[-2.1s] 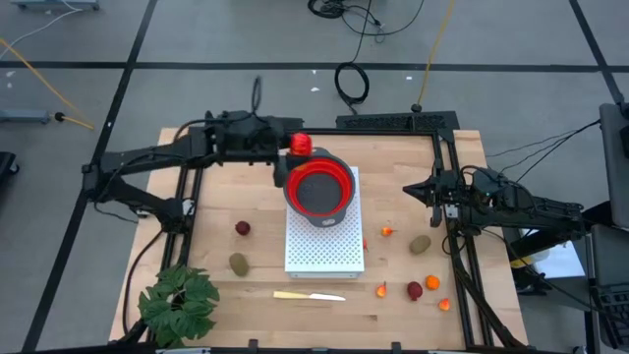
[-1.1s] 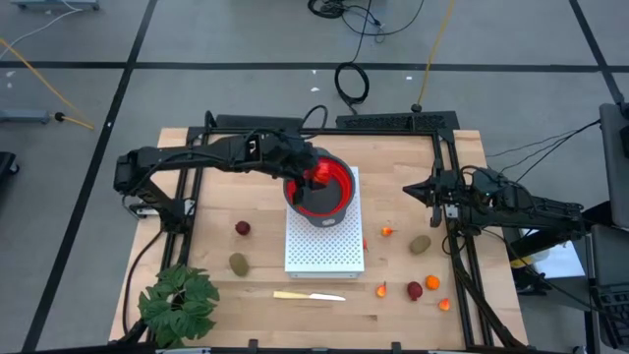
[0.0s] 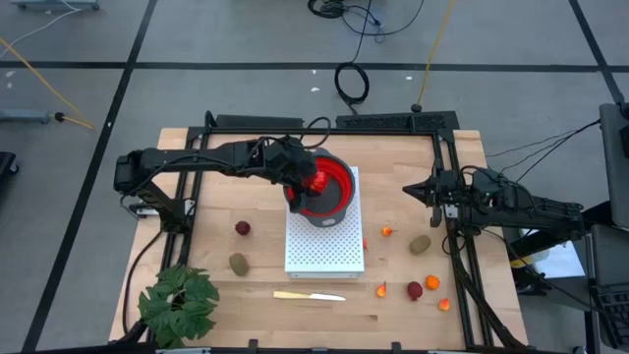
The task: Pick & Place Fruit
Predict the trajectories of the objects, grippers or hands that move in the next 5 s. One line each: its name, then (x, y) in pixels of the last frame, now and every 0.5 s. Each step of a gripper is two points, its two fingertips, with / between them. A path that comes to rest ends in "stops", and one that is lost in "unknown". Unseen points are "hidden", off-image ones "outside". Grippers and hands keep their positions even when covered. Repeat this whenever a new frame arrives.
robot's left gripper: (318, 178)/(320, 193) (317, 178)/(320, 193) (317, 178)/(320, 194) (319, 165)/(322, 183) (287, 178)/(291, 192) (255, 195)/(260, 207) (238, 215)/(246, 225) (233, 233)/(243, 243) (228, 244)/(241, 250) (227, 258)/(241, 260) (225, 262)/(240, 261)

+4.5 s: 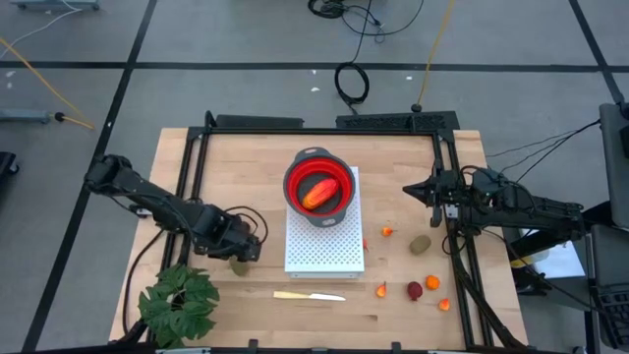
brown kiwi: (239, 265) (239, 265) (239, 265) (239, 265) (239, 265) (239, 265) hidden hidden hidden (258, 199) (251, 199)
robot's left gripper: (227, 258)/(241, 260) (225, 262)/(240, 261) (227, 264)/(242, 261) (228, 264)/(242, 260) (232, 267)/(247, 263) (235, 267)/(250, 264) (236, 265)/(250, 264) (237, 263)/(250, 264) (249, 243)/(258, 245) (264, 208)/(267, 213) (257, 190)/(253, 203)

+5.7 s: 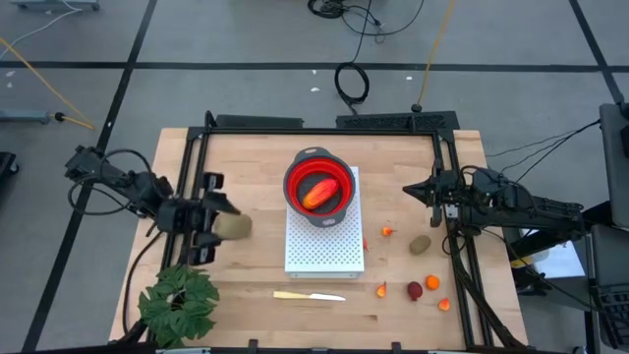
brown kiwi: (232, 226) (238, 216) (244, 206) (250, 197) (255, 187) (272, 186) (288, 180) (304, 174) (314, 173) stops
robot's left gripper: (237, 218)/(235, 237) (222, 239)/(222, 259) (233, 226)/(227, 249) (257, 187)/(255, 203) (261, 181)/(260, 190) (278, 181)/(282, 193) (290, 171)/(296, 183) (304, 171)/(311, 184) (313, 170)/(320, 180) (313, 168)/(321, 177) (307, 169)/(315, 178)

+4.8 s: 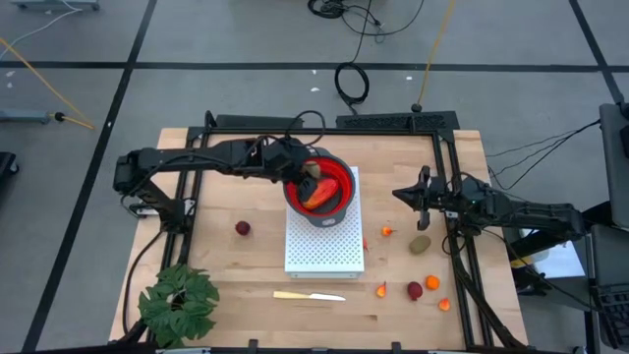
robot's left gripper: (308, 169)/(316, 178) (309, 173)/(316, 182) (310, 174)/(317, 183) (308, 171)/(318, 186) (290, 155)/(302, 169) (241, 157)/(257, 172) (214, 182)/(237, 185) (228, 210)/(248, 204) (237, 221)/(254, 210) (230, 234)/(247, 220) (232, 234)/(248, 220)

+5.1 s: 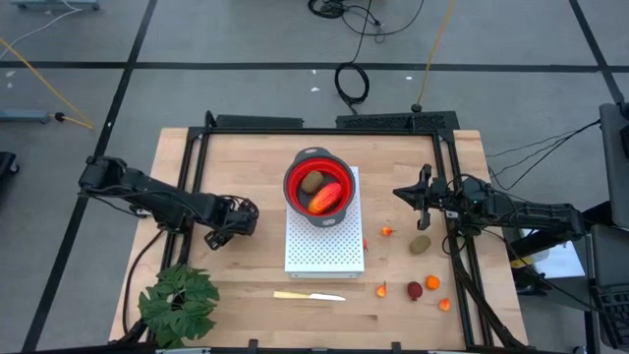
dark red pomegranate: hidden hidden hidden hidden (243, 226) (249, 214) (257, 194) (255, 178) (249, 176) (247, 171) (252, 164)
robot's left gripper: (234, 235)/(249, 221) (236, 233)/(251, 221) (234, 233)/(251, 222) (236, 231)/(248, 223) (239, 228)/(247, 222) (248, 213)/(255, 210) (265, 183)/(268, 184) (259, 163)/(257, 171) (251, 162)/(252, 177) (251, 162)/(252, 177) (252, 148)/(253, 154)

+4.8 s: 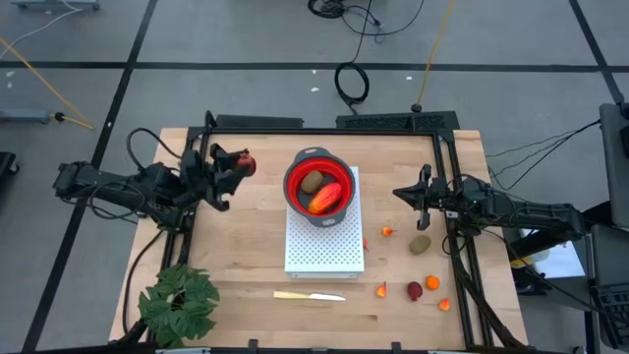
dark red pomegranate: (246, 166) (262, 160) (300, 161) (315, 182) (311, 194) (307, 197) stops
robot's left gripper: (249, 151)/(249, 162) (264, 146)/(266, 151) (305, 151)/(310, 160) (319, 180)/(324, 190) (315, 187)/(320, 198) (313, 182)/(320, 198) (299, 163)/(308, 180) (283, 156)/(287, 165) (271, 169)/(272, 171) (256, 178)/(256, 179) (246, 181)/(246, 182)
robot's right gripper: (393, 192)/(393, 192) (393, 192)/(393, 192) (393, 192)/(393, 191) (393, 192)/(393, 192) (393, 192)/(393, 192) (393, 192)/(393, 192) (394, 196)/(394, 196) (394, 201)/(394, 201) (389, 211)/(389, 211) (392, 228)/(392, 228) (411, 246)/(411, 246)

